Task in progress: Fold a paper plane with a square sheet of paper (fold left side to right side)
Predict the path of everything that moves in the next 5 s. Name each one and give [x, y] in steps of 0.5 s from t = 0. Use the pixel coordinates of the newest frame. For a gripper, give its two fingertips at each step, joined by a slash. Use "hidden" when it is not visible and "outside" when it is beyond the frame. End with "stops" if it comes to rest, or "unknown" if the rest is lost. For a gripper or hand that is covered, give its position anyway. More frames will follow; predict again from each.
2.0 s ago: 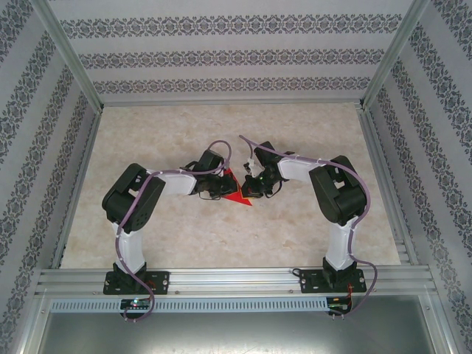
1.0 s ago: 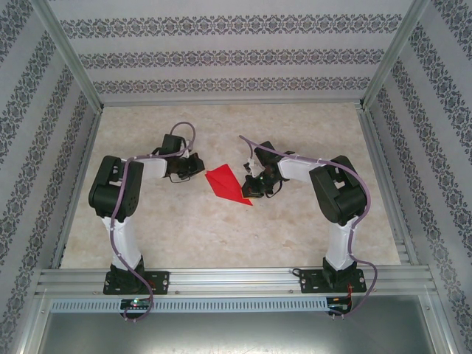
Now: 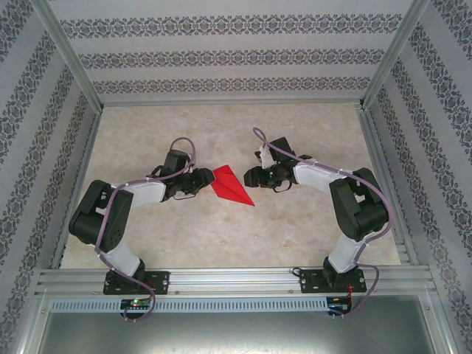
red paper: [230, 185] [230, 185] [231, 177] [232, 168] [229, 159] [230, 159] [236, 157] [234, 153] [240, 164] [245, 178] [246, 188]
robot's left gripper: [207, 184]/[214, 179] [217, 180]/[224, 175] [227, 169]/[228, 168] [227, 152]/[228, 151] [224, 142]/[225, 141] [224, 144]/[225, 143] [217, 148]/[223, 146] [178, 150]/[191, 146] [146, 164]/[162, 158] [151, 169]/[167, 163] [200, 181]/[213, 176]
robot's right gripper: [246, 183]/[255, 183] [245, 183]/[255, 184] [253, 178]/[267, 183] [255, 169]/[266, 177] [239, 177]/[243, 185] [235, 175]/[236, 178] [242, 175]/[242, 176] [249, 177]/[250, 176] [262, 182]/[262, 181] [252, 205]/[260, 187] [255, 183]/[278, 176]

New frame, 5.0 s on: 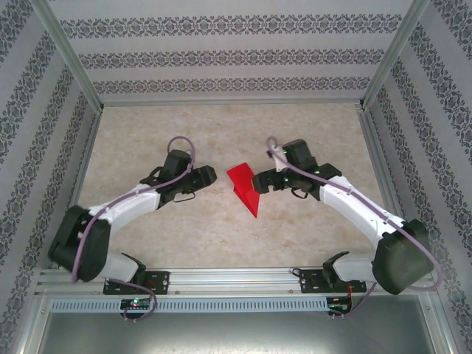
red paper: [246, 188] [246, 188] [241, 192] [239, 193] [239, 194] [240, 195] [242, 198] [243, 196] stops
robot's left gripper: [201, 181]/[214, 176] [228, 176]/[237, 171] [233, 175]/[234, 175] [233, 174]/[233, 174] [233, 176]/[233, 176] [233, 177]/[233, 177] [225, 178]/[232, 178] [229, 191]/[241, 199] [237, 203]/[251, 213] [236, 207]/[246, 214] [238, 210]/[242, 213]
robot's right gripper: [255, 183]/[278, 176] [259, 166]/[275, 169] [255, 175]/[266, 178] [247, 174]/[252, 176] [247, 175]/[250, 176] [249, 178]/[250, 179] stops

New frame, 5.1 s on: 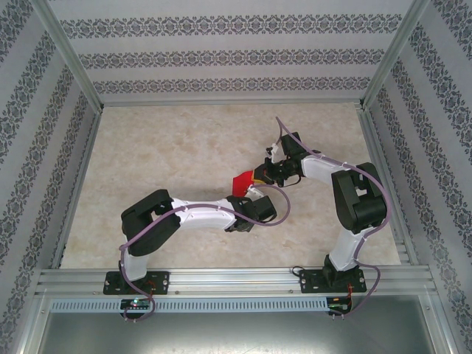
red paper: [245, 193] [246, 193] [246, 192] [251, 186] stops
robot's left gripper: [239, 211]/[241, 212] [242, 211]/[243, 212] [245, 207]/[246, 207] [251, 198]/[251, 198] [252, 198]/[252, 198] [253, 199]/[254, 199] [254, 200]/[255, 199] [248, 199]/[255, 196] [240, 190]/[246, 186] [246, 183]/[250, 180] [248, 182]/[249, 181]
robot's right gripper: [253, 179]/[253, 179] [270, 157]/[281, 163] [276, 178]/[289, 184] [262, 181]/[273, 186] [256, 183]/[265, 188] [254, 183]/[262, 187] stops

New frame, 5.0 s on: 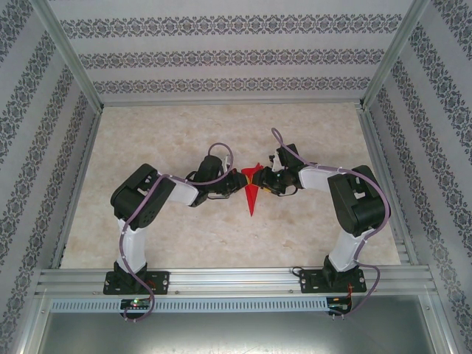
robot's left gripper: [248, 182]/[249, 182] [247, 177]/[247, 177] [246, 180]/[247, 179] [245, 180]/[245, 179] [244, 179]/[245, 179] [244, 179]/[245, 179] [244, 179]/[244, 179] [244, 179]/[244, 179] [244, 179]/[244, 179] [237, 176]/[240, 175] [251, 188]/[254, 187]
robot's right gripper: [253, 183]/[261, 188] [254, 164]/[264, 172] [248, 162]/[259, 171] [247, 163]/[259, 172] [246, 164]/[258, 172] [253, 161]/[261, 166] [251, 172]/[253, 172] stops

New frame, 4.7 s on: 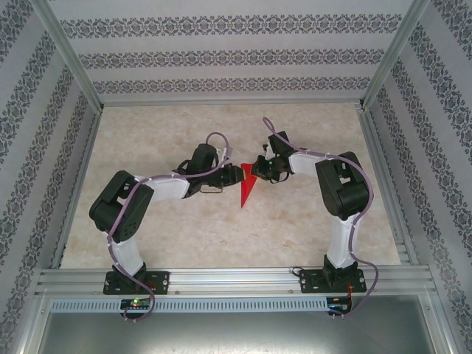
robot's left gripper: [243, 178]/[246, 177] [253, 190]/[256, 189] [253, 193]/[255, 192] [250, 195]/[253, 194] [247, 197]/[250, 197] stops
robot's right gripper: [253, 174]/[254, 174] [253, 174]/[254, 174] [253, 174]/[254, 174] [253, 174]/[254, 174] [253, 174]/[254, 175] [259, 167]/[260, 167] [247, 182]/[248, 182] [248, 178]/[248, 178] [256, 165]/[257, 166] [264, 158]/[265, 158] [261, 162]/[262, 163]

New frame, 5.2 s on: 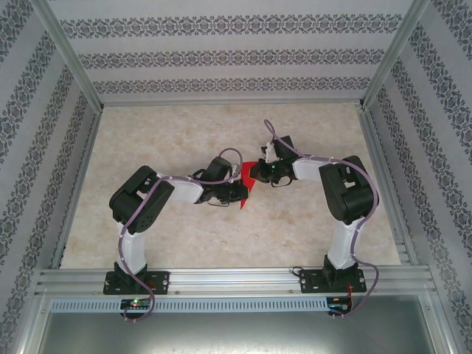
robot's left gripper: [248, 197]/[249, 196] [250, 193]/[251, 193] [252, 199]/[253, 199] [250, 202]/[252, 201] [249, 202]/[251, 201] [247, 203]/[249, 203] [246, 205]/[247, 204] [242, 209]/[243, 208] [254, 193]/[255, 192] [248, 203]/[249, 203] [236, 204]/[239, 203]
robot's right gripper: [250, 176]/[251, 176] [250, 177]/[250, 177] [251, 177]/[251, 177] [252, 177]/[252, 177] [252, 177]/[253, 177] [253, 177]/[253, 177] [253, 177]/[254, 177] [253, 177]/[254, 177] [253, 177]/[253, 177] [253, 177]/[254, 177] [256, 167]/[262, 168]

